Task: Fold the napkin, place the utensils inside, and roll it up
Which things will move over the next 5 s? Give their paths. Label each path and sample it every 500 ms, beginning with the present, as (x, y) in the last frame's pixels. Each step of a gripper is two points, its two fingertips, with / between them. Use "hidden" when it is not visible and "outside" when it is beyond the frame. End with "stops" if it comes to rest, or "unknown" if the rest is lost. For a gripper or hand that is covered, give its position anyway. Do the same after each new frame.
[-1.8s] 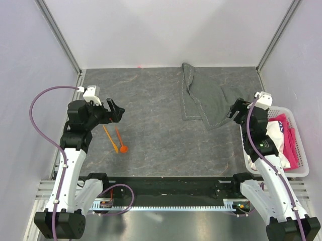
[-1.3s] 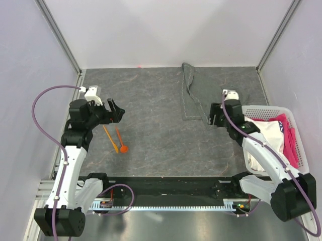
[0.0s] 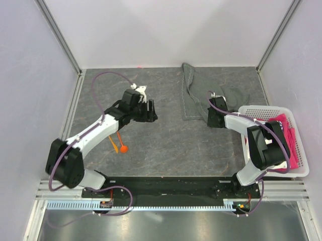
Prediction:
grey cloth napkin: (209, 97) (209, 97) (209, 97) (204, 98) (190, 101) (174, 109) (171, 101) (169, 92) (168, 90) (171, 101) (173, 109)
robot's left gripper: (147, 117)/(157, 117) (172, 117)/(180, 118) (181, 118)/(188, 118) (186, 117)/(186, 117) (162, 116)/(162, 116) (124, 104)/(124, 104) (112, 70)/(112, 70) (105, 45)/(105, 45) (97, 48)/(97, 48) (123, 71)/(131, 67) (136, 100)/(148, 100)
robot's right gripper: (210, 125)/(211, 125) (212, 124)/(212, 124) (211, 125)/(211, 125) (210, 126)/(210, 126) (212, 124)/(212, 124) (216, 114)/(216, 114) (229, 90)/(229, 90) (236, 84)/(236, 84) (243, 81)/(243, 81) (226, 92)/(226, 92) (223, 101)/(223, 101)

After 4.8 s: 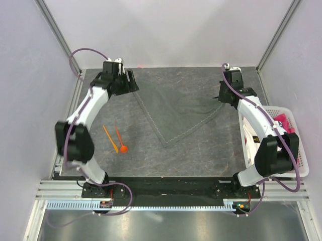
grey cloth napkin: (173, 109) (173, 109) (173, 109) (173, 109) (174, 107) (176, 103) (160, 104) (165, 103) (167, 90) (168, 99) (178, 118)
robot's left gripper: (127, 92)/(138, 89) (152, 136)/(161, 137) (159, 146)/(168, 148) (162, 144)/(166, 145) (162, 134)/(162, 134) (126, 86)/(126, 86) (88, 67)/(88, 67) (125, 62)/(125, 62) (108, 63)/(108, 63) (108, 41)/(108, 41) (122, 93)/(132, 90)
robot's right gripper: (223, 98)/(223, 98) (222, 103)/(222, 103) (222, 102)/(222, 102) (222, 101)/(222, 101) (222, 101)/(222, 101) (228, 73)/(228, 73) (251, 49)/(251, 49) (217, 57)/(217, 57) (237, 55)/(237, 55) (249, 35)/(249, 35) (192, 83)/(200, 85)

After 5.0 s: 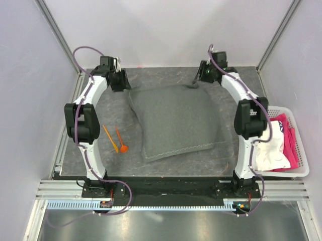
grey cloth napkin: (177, 119) (185, 102) (185, 101) (183, 103) (178, 112) (176, 115) stops
robot's left gripper: (124, 90)/(131, 88) (126, 89)/(137, 86) (123, 87)/(137, 85) (121, 99)/(135, 97) (116, 94)/(131, 93) (112, 96)/(128, 94) (110, 96)/(127, 95) stops
robot's right gripper: (195, 79)/(201, 80) (190, 87)/(202, 88) (166, 121)/(177, 118) (159, 140)/(170, 136) (147, 156)/(159, 151) (142, 156)/(154, 150) (142, 158)/(149, 151) (146, 165)/(150, 159) (147, 163)/(150, 159) (147, 163)/(149, 159) (146, 163)/(146, 163)

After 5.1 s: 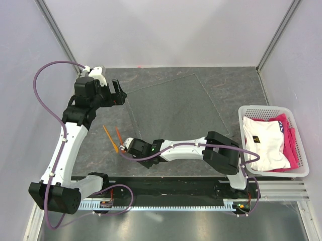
grey cloth napkin: (176, 116) (178, 113) (180, 110) (183, 105) (184, 103) (184, 101) (184, 100) (184, 99) (184, 97) stops
robot's left gripper: (109, 96)/(125, 94) (109, 96)/(125, 95) (115, 100)/(130, 99) stops
robot's right gripper: (146, 163)/(146, 163) (152, 149)/(152, 149) (168, 111)/(168, 111) (184, 95)/(184, 95) (190, 85)/(190, 85) (191, 81)/(191, 81) (192, 75)/(192, 75) (194, 75)/(194, 75) (196, 72)/(196, 72) (197, 70)/(197, 70) (198, 70)/(198, 70)

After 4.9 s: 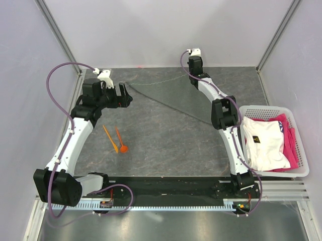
robot's right gripper: (198, 69)/(198, 69) (199, 70)/(199, 70) (199, 68)/(199, 68) (199, 67)/(199, 67) (198, 66)/(199, 66) (191, 71)/(204, 68) (177, 84)/(184, 80) (170, 114)/(176, 109) (173, 108)/(178, 103) (173, 107)/(176, 103) (173, 107)/(175, 104)

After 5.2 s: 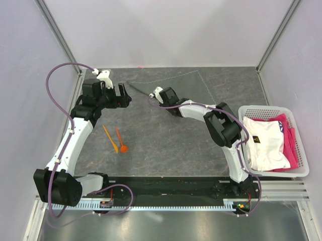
grey cloth napkin: (184, 93) (184, 93) (182, 95) (176, 108) (172, 116) stops
orange plastic spoon: (121, 142) (121, 142) (121, 142) (121, 142) (121, 142) (121, 142) (121, 142) (128, 140) (140, 136) (147, 132) (149, 132)
robot's left gripper: (115, 99)/(130, 98) (115, 99)/(130, 98) (114, 98)/(130, 98) (113, 97)/(129, 97) (108, 100)/(125, 98) (111, 138)/(123, 132) (117, 140)/(123, 137) (124, 137)/(124, 137) (139, 132)/(139, 132) (145, 128)/(145, 128) (145, 128)/(145, 128)
robot's right gripper: (174, 106)/(176, 104) (175, 105)/(175, 105) (173, 107)/(173, 107) (164, 121)/(164, 121) (157, 133)/(160, 130) (164, 124)/(170, 120) (169, 126)/(175, 122) (170, 126)/(177, 122) (164, 127)/(171, 123) (154, 137)/(160, 133) (156, 136)/(156, 136)

